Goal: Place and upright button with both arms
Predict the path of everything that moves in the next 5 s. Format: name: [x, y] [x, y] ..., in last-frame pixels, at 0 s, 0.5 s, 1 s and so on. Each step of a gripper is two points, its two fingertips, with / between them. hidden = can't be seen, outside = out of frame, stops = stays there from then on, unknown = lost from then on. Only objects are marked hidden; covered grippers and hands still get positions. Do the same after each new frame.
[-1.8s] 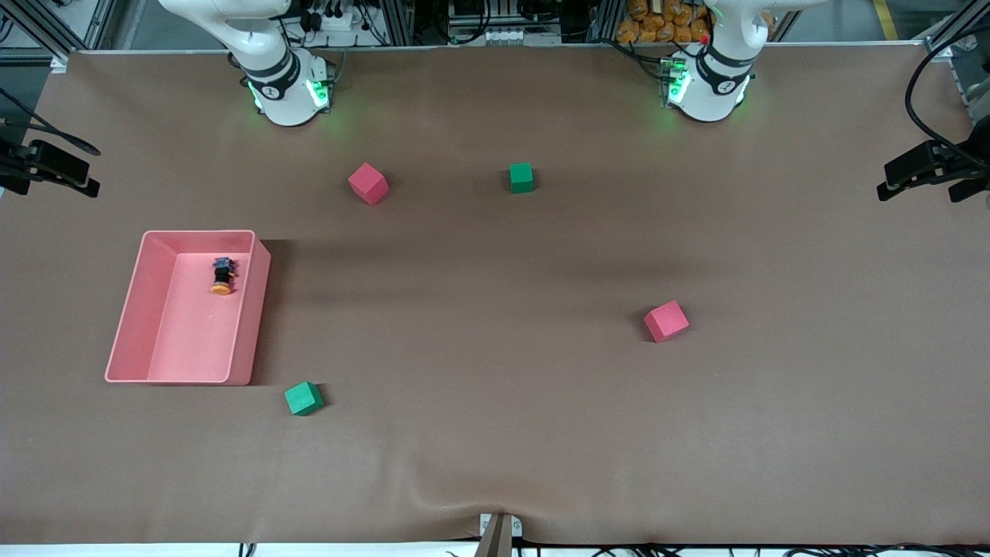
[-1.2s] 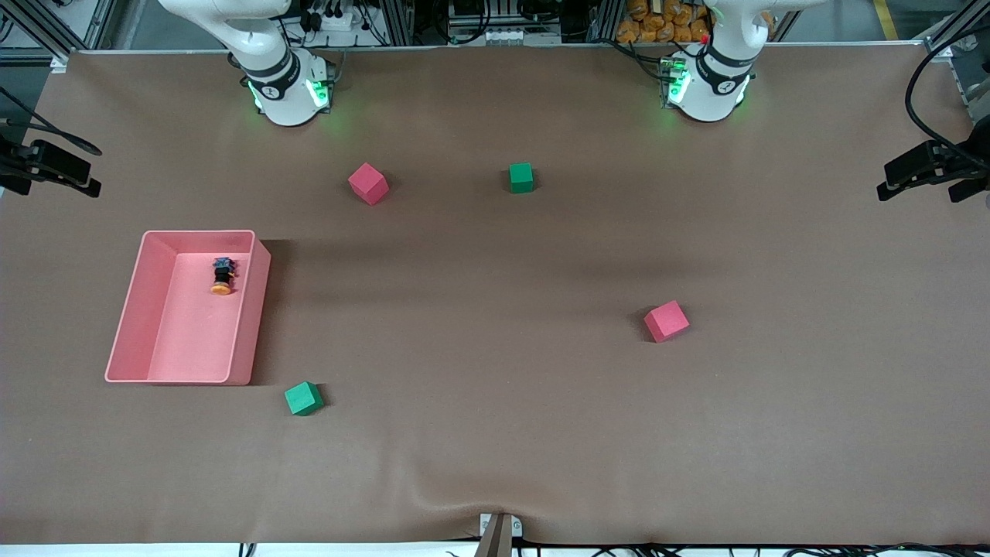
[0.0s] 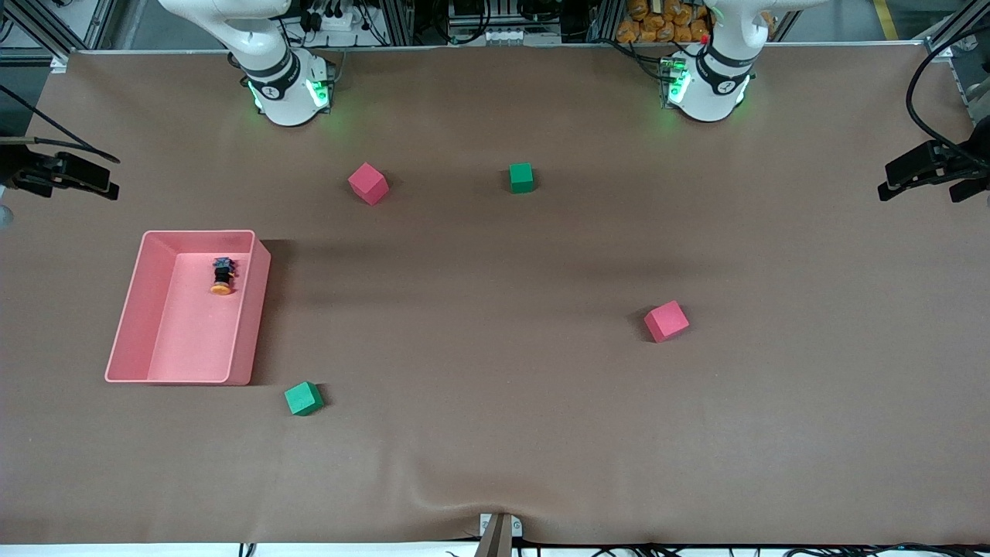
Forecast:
robot's right gripper: [54, 191]/[115, 193] [72, 209]/[129, 213] [107, 233]/[158, 237] [141, 247]/[187, 251] [158, 249]/[202, 253] [163, 260]/[204, 260] [185, 268]/[224, 268] [198, 268]/[236, 268] [202, 267]/[239, 267] [214, 268]/[233, 268] [210, 272]/[228, 272]

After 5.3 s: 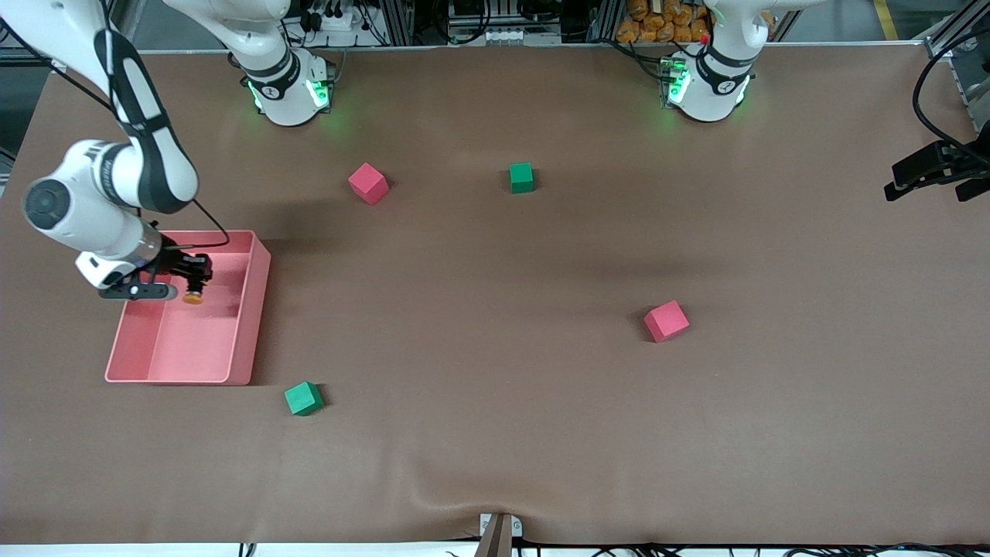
black push button with orange cap: [193, 285] [199, 294] [312, 309] [434, 314] [495, 305] [512, 291] stops
robot's left gripper: [891, 195]/[957, 194] [890, 195]/[957, 194] [890, 195]/[957, 194] [886, 196]/[952, 195] [877, 198]/[942, 198] [867, 198]/[931, 199] [851, 196]/[914, 198] [813, 204]/[872, 210] [729, 219]/[786, 225] [651, 242]/[705, 248] [569, 281]/[618, 285]
robot's right gripper: [189, 275]/[207, 274] [192, 285]/[212, 282] [294, 301]/[315, 297] [427, 307]/[446, 305] [486, 298]/[505, 296] [501, 282]/[519, 281] [498, 281]/[527, 281] [483, 278]/[526, 280] [388, 274]/[439, 271] [263, 261]/[318, 257] [120, 250]/[179, 239]

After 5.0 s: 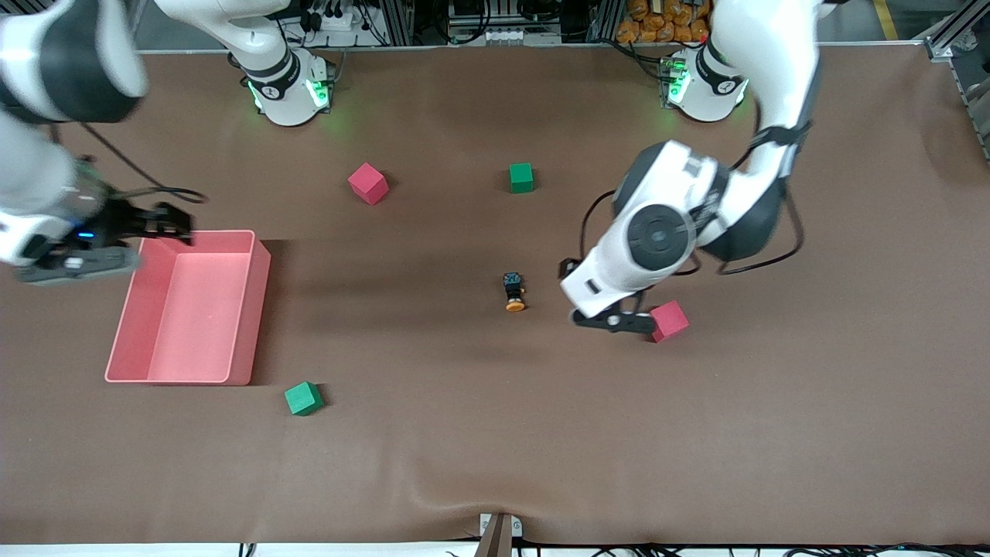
black push button with orange cap: [514, 292] hidden hidden hidden hidden hidden hidden hidden hidden hidden [485, 276]
robot's left gripper: [574, 279]/[623, 284] [521, 295]/[565, 297] [498, 299]/[539, 295] [495, 301]/[535, 294] [496, 302]/[536, 294] [495, 299]/[530, 292] [496, 296]/[525, 291] [502, 294]/[519, 291] [503, 293]/[519, 290] [491, 287]/[506, 282] [476, 280]/[491, 272]
robot's right gripper: [128, 250]/[187, 240] [62, 237]/[120, 227] [47, 221]/[110, 217] [57, 210]/[121, 205] [40, 208]/[107, 205] [36, 193]/[101, 196] stops

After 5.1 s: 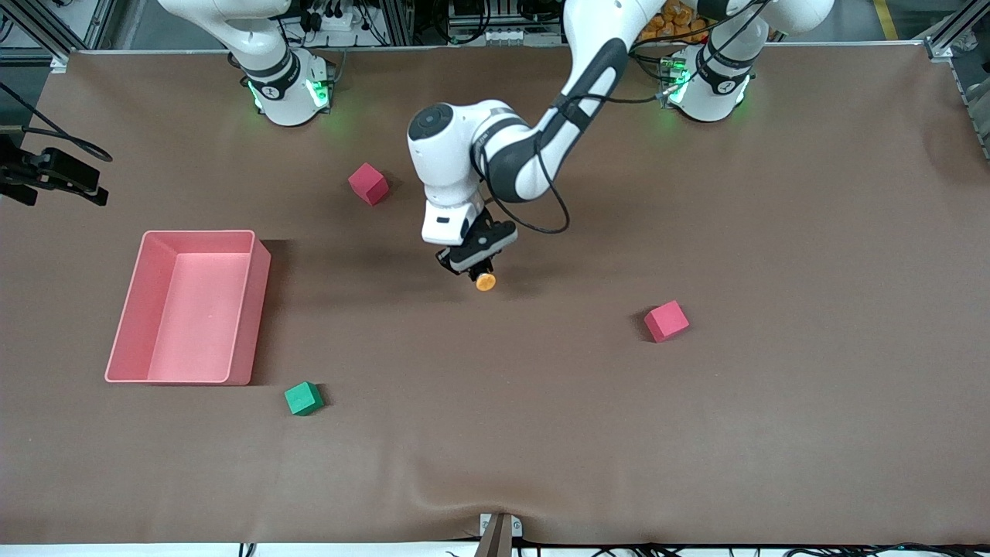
robot's left gripper: [473, 278]/[488, 270] [466, 270]/[481, 262] [470, 261]/[485, 255] [473, 265]/[487, 259] [477, 267]/[492, 261] [479, 268]/[493, 262] [468, 269]/[503, 255] [458, 257]/[494, 244] [447, 236]/[485, 219] [464, 227]/[508, 207] [507, 230]/[558, 209]

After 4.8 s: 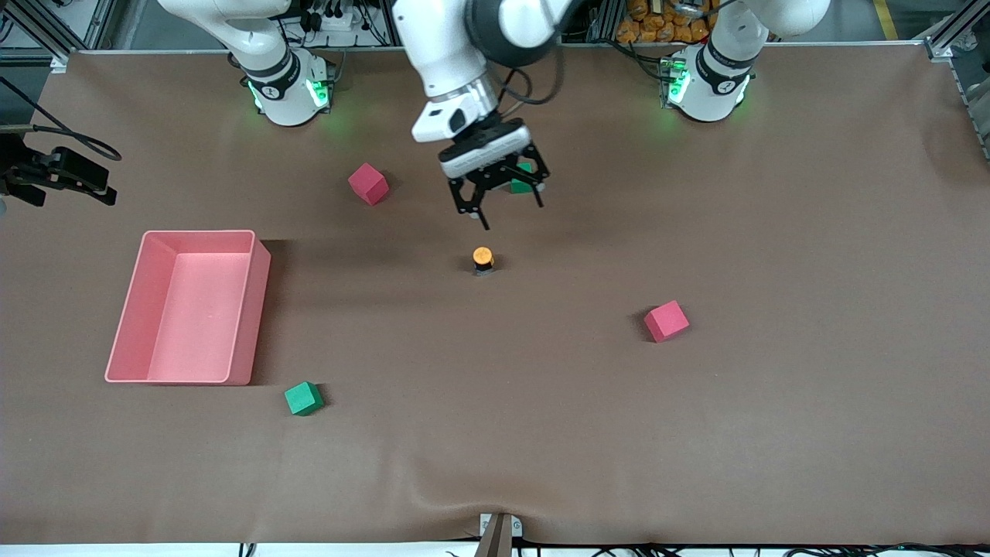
robot's left gripper: [491, 229]/[540, 208] [561, 237]/[618, 218] [650, 250]/[712, 238] [772, 265]/[837, 260] [873, 235]/[938, 233] [851, 198]/[914, 198] [879, 198]/[948, 200] [919, 205]/outside [921, 202]/outside [913, 208]/[984, 212] [894, 201]/[962, 205]

